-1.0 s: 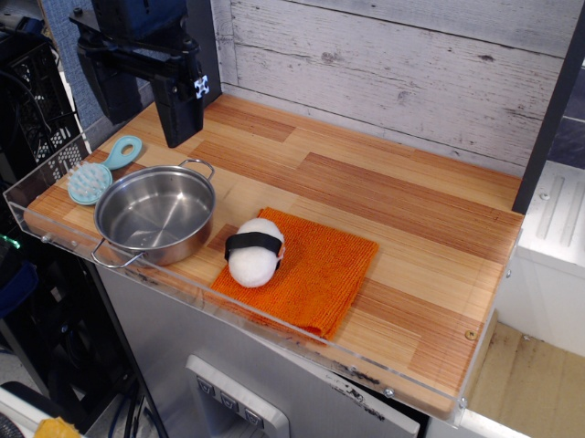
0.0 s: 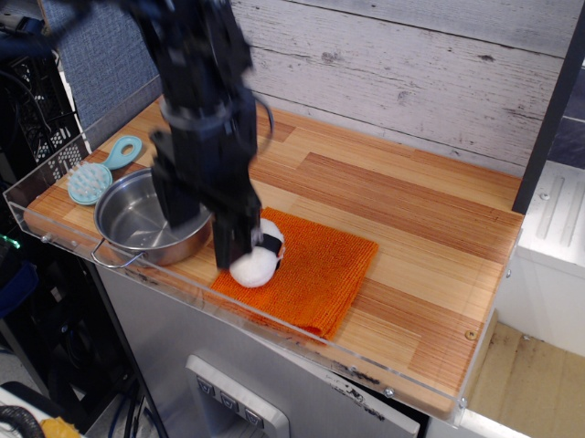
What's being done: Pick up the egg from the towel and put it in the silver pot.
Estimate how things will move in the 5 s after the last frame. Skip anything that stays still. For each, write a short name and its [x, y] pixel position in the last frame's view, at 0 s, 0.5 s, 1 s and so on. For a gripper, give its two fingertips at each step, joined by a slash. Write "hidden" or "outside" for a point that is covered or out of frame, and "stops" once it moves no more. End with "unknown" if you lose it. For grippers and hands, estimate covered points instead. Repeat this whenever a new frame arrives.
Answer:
white plush egg with black band: [255, 252] [255, 252] [255, 252] [253, 251] [250, 242] [186, 136] [85, 136] [107, 160] [133, 214] [138, 212] [138, 212]
black robot gripper: [180, 222]/[233, 262] [203, 243]/[257, 281] [219, 244]/[272, 280] [225, 250]/[269, 279] [225, 243]/[262, 266] [157, 137]/[195, 150] [58, 140]/[93, 151] [76, 152]/[114, 166] [84, 150]/[133, 172] [82, 125]/[132, 149] [92, 107]/[148, 131]

